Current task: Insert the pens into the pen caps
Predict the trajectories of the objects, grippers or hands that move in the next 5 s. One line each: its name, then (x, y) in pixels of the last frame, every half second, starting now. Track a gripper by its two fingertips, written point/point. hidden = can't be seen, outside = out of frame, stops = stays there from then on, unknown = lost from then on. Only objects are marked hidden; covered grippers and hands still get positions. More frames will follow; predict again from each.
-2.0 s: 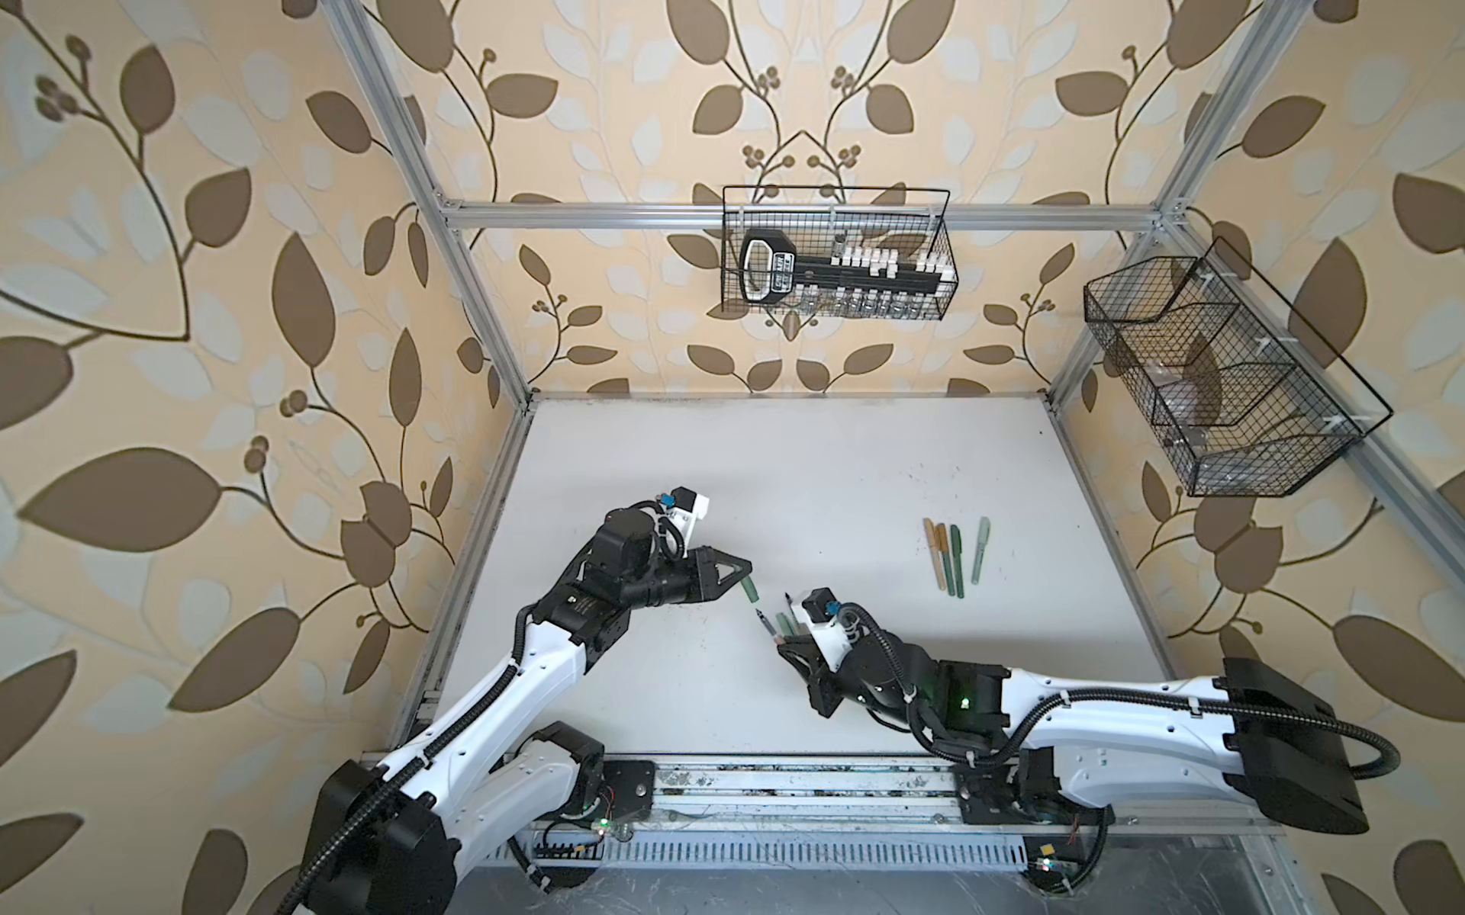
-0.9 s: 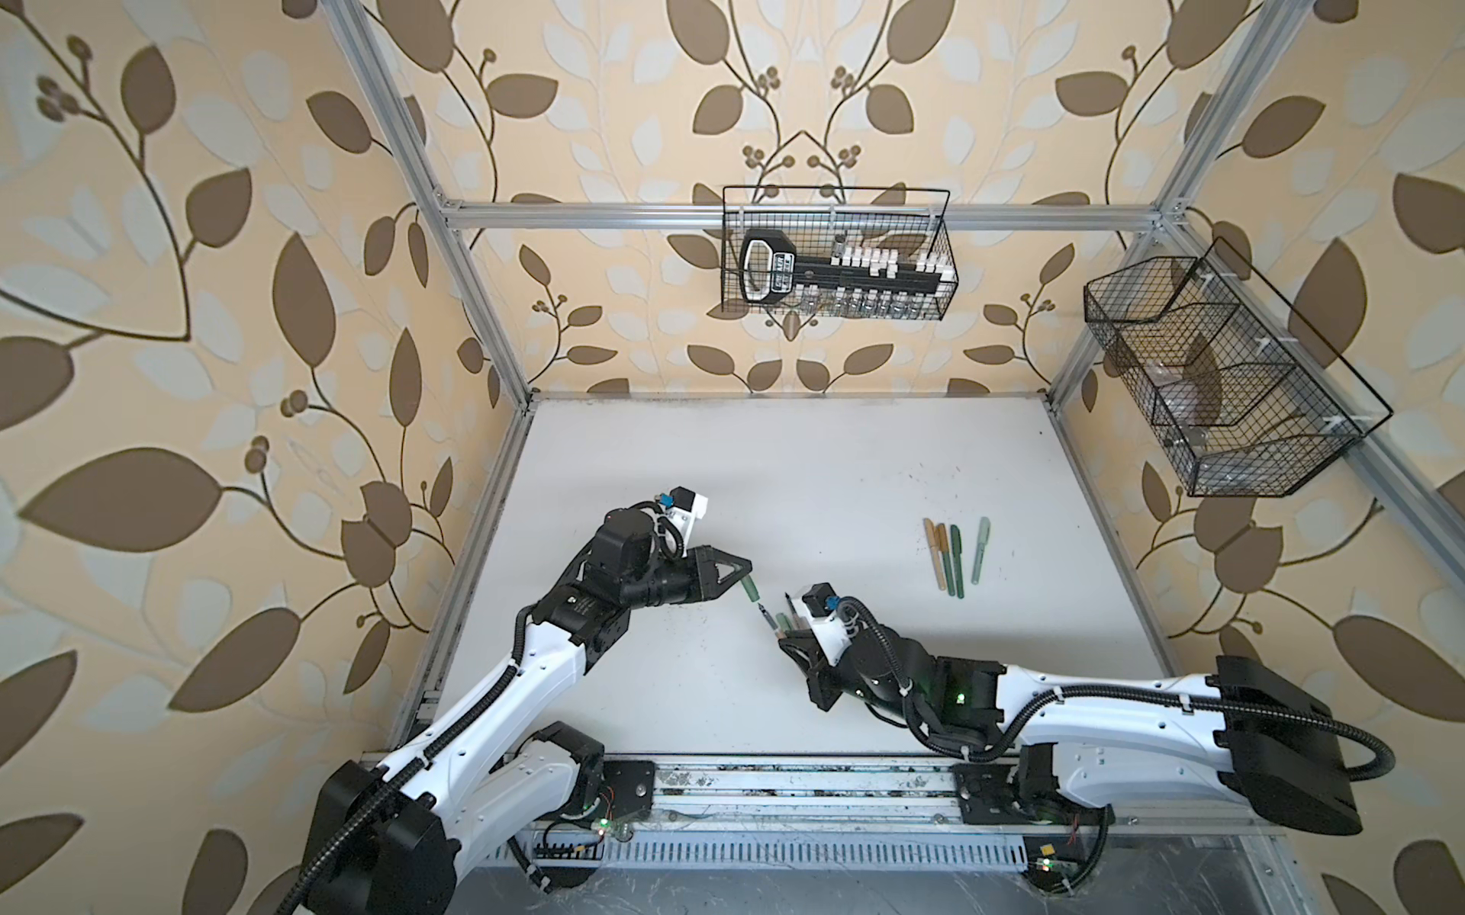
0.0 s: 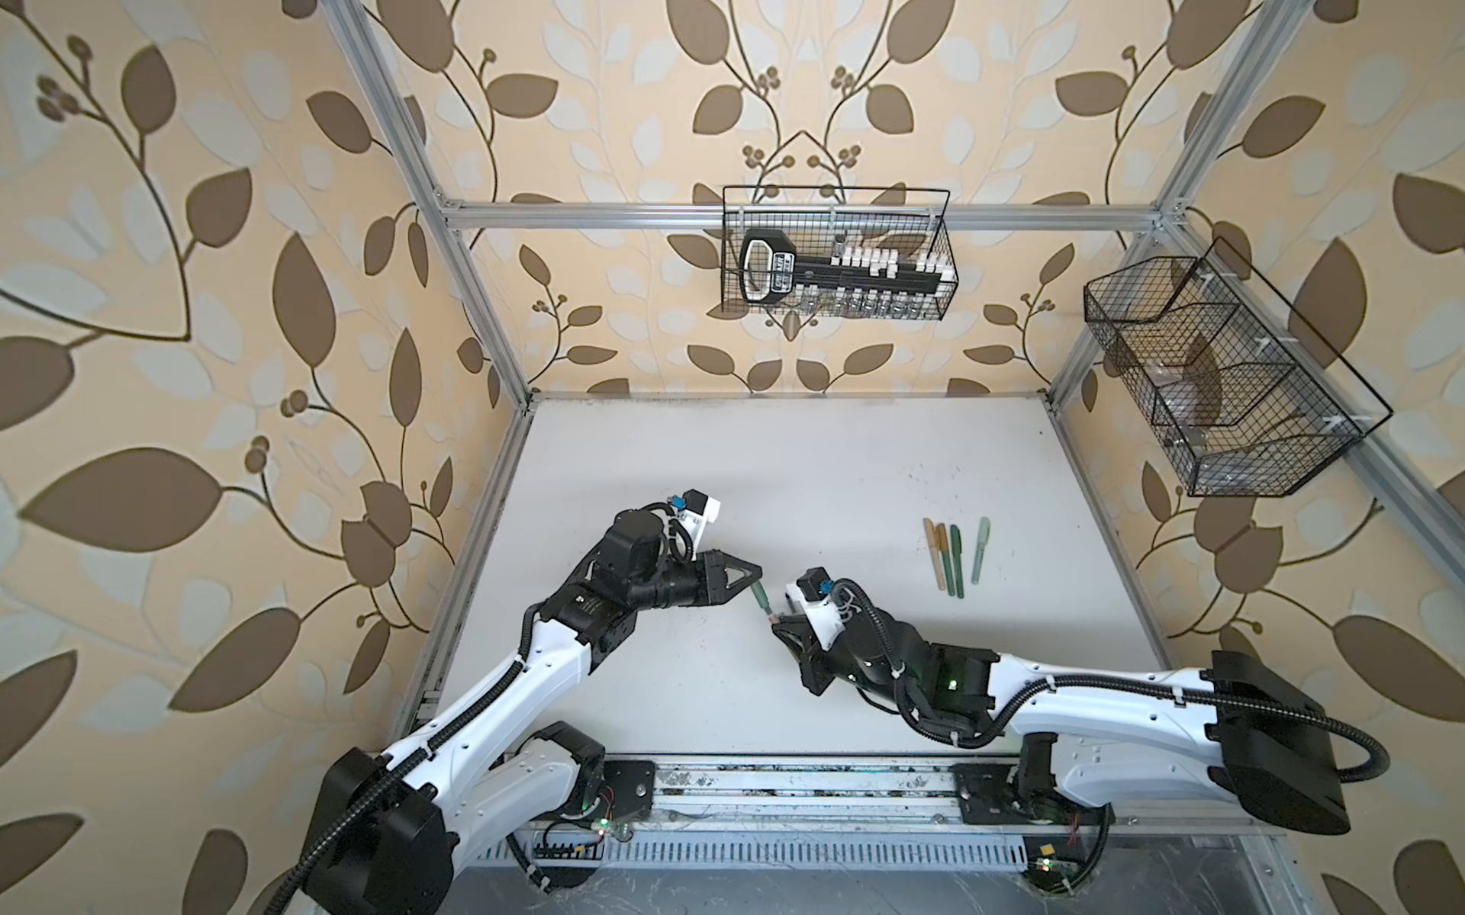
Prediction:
dark green pen cap: (760, 595) (763, 591) (765, 574) (772, 570) (826, 554) (895, 551) hidden (907, 544) stops
brown pen: (778, 622) (781, 616) (783, 602) (788, 598) (840, 584) (906, 579) stops
robot's left gripper: (755, 572)/(760, 572) (760, 575)/(764, 575) (762, 550)/(766, 550) (768, 555)/(774, 556) (742, 543)/(780, 542) (723, 566)/(761, 564) (720, 569)/(759, 567) (690, 592)/(737, 582) (657, 599)/(707, 579) (652, 601)/(703, 581) (642, 607)/(694, 585)
robot's right gripper: (775, 627)/(777, 625) (772, 618)/(775, 616) (771, 589)/(774, 587) (779, 596)/(782, 594) (826, 592)/(829, 590) (922, 585)/(925, 585) (906, 569)/(918, 568) (837, 593)/(865, 583) (768, 650)/(790, 635) (751, 653)/(773, 638) (730, 615)/(752, 602)

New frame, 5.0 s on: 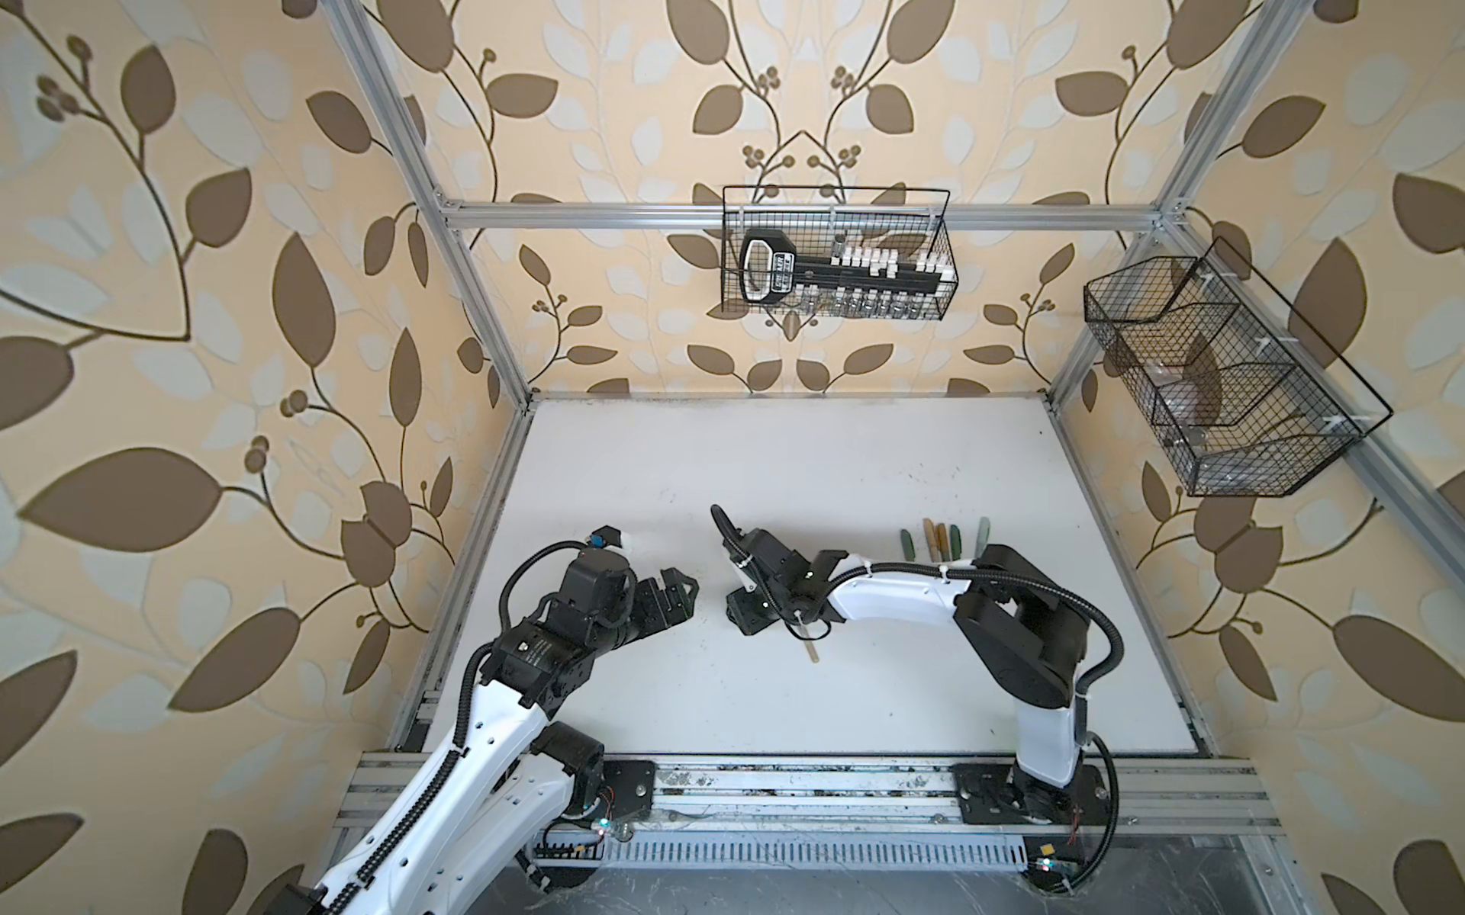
light green pen cap: hidden hidden (743, 603) (736, 624) (730, 645) (745, 652) (747, 644) (736, 619) (733, 616) (719, 618) (714, 622)
robot's left gripper: (642, 607)/(694, 585) (642, 608)/(694, 585) (632, 606)/(685, 584) (633, 606)/(686, 584) (633, 605)/(686, 583) (642, 611)/(693, 589) (681, 616)/(722, 595) (720, 593)/(731, 586) (728, 587)/(731, 585) (715, 593)/(719, 591) (711, 597)/(715, 595)
robot's right gripper: (730, 615)/(752, 602) (746, 602)/(773, 591) (719, 587)/(743, 577) (714, 645)/(735, 628) (731, 655)/(742, 645) (740, 660)/(744, 656) (753, 655)/(757, 653) (736, 627)/(740, 625) (730, 619)/(739, 614) (796, 636)/(822, 627) (794, 630)/(804, 626)

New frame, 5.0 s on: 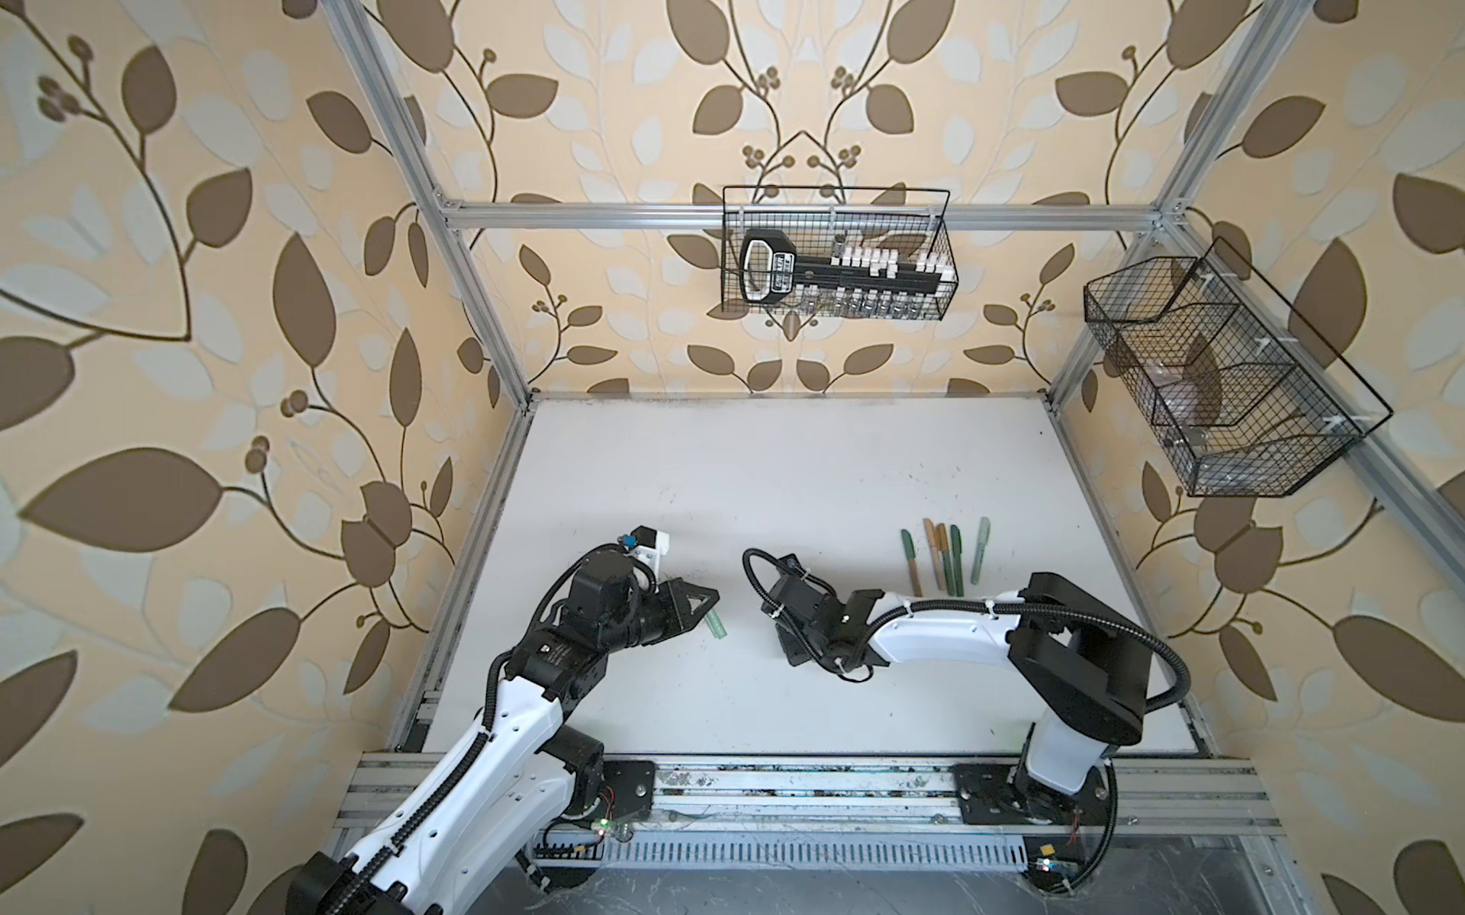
light green pen cap: (714, 622) (714, 613) (716, 610) (718, 607) (717, 604) (714, 599) (714, 602) (715, 599) (714, 594) (724, 595) (742, 586)
tan pen: hidden (781, 638) (769, 644) (758, 650) (753, 651) (753, 649) (748, 640) (743, 631) (739, 624) (744, 620) (760, 613)
robot's left gripper: (711, 597)/(715, 595) (709, 589)/(713, 587) (713, 580)/(717, 579) (715, 580)/(719, 578) (712, 577)/(716, 575) (708, 573)/(712, 572) (710, 576)/(714, 574) (712, 572)/(716, 571) (707, 567)/(711, 565) (714, 570)/(718, 568) (731, 570)/(736, 569)
robot's right gripper: (794, 630)/(804, 626) (781, 642)/(784, 639) (764, 666)/(767, 663) (752, 658)/(755, 655) (753, 659)/(756, 656) (753, 656)/(756, 653) (750, 647)/(753, 644) (746, 638)/(748, 636) (740, 632)/(742, 629) (734, 618)/(737, 616) (746, 615)/(748, 612)

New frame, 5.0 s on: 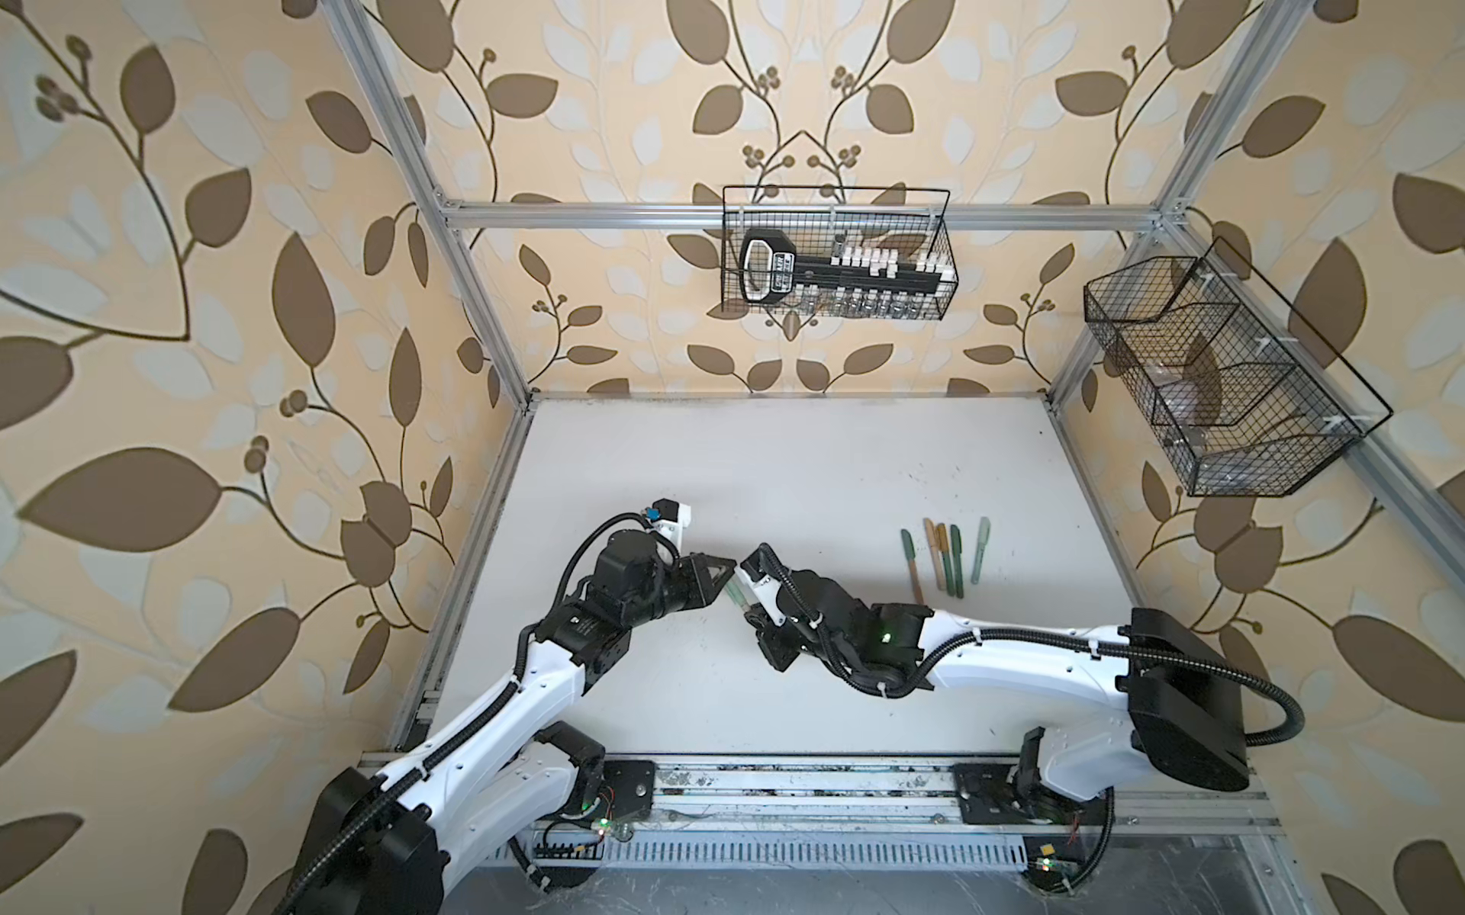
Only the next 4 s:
light green pen cap: (742, 586) (772, 567) (872, 557) (893, 550) stops
tan pen: (760, 613) (789, 594) (882, 588) (902, 581) stops
robot's left gripper: (731, 570)/(736, 569) (696, 566)/(737, 552) (639, 542)/(690, 522) (561, 576)/(616, 545) (551, 540)/(607, 517) (560, 541)/(615, 530) stops
robot's right gripper: (746, 615)/(748, 612) (763, 599)/(766, 598) (892, 587)/(894, 586) (891, 578)/(908, 577) (925, 541)/(983, 540) (963, 532)/(1023, 533) (992, 532)/(1055, 541) (979, 528)/(1035, 537) (950, 532)/(1007, 532)

